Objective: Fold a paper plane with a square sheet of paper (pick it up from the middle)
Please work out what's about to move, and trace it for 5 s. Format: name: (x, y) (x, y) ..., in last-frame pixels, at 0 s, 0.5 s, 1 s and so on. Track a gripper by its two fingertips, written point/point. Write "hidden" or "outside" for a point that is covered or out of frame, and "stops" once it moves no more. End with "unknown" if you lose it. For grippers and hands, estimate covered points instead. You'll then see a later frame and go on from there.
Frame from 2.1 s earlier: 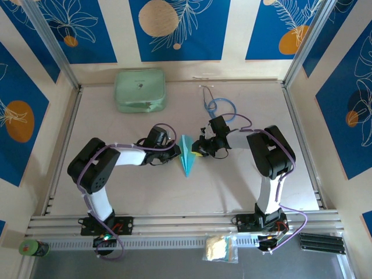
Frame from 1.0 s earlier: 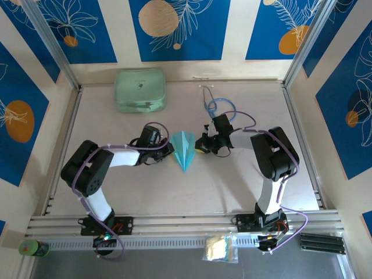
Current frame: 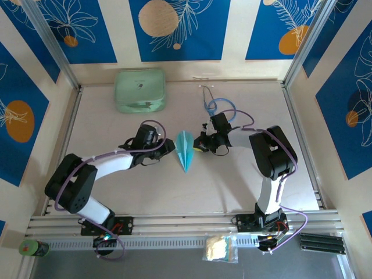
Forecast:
light blue paper plane: (185, 149) (185, 149) (185, 149) (185, 149) (185, 151) (185, 151) (185, 151) (185, 151) (185, 151) (179, 144) (175, 138)
robot's left gripper: (170, 150)/(174, 147) (177, 154)/(180, 152) (180, 155)/(184, 153) (183, 157)/(188, 155) (183, 158)/(192, 157) (183, 159)/(191, 159) (182, 156)/(192, 155) (181, 159)/(190, 158) (183, 159)/(187, 159) (179, 157)/(180, 157) (172, 143)/(174, 143)
robot's right gripper: (194, 147)/(194, 147) (193, 148)/(194, 148) (193, 148)/(194, 148) (193, 148)/(193, 148) (193, 149)/(193, 149) (191, 147)/(192, 147) (192, 148)/(192, 148) (192, 147)/(192, 147) (192, 147)/(192, 147) (194, 139)/(202, 143) (204, 137)/(214, 142)

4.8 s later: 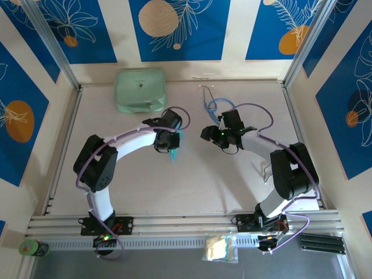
robot's left gripper: (172, 145)/(173, 145) (172, 145)/(174, 145) (171, 147)/(175, 147) (170, 146)/(177, 147) (170, 145)/(178, 145) (170, 144)/(179, 144) (170, 144)/(179, 143) (165, 132)/(177, 130) (118, 128)/(139, 122) (88, 146)/(109, 139) (103, 141)/(124, 140)
robot's right gripper: (203, 136)/(213, 141) (204, 137)/(214, 142) (204, 137)/(214, 142) (203, 139)/(213, 143) (203, 139)/(213, 143) (203, 139)/(213, 144) (203, 138)/(213, 143) (204, 133)/(215, 138) (224, 113)/(243, 116) (243, 133)/(263, 137) (243, 127)/(263, 130)

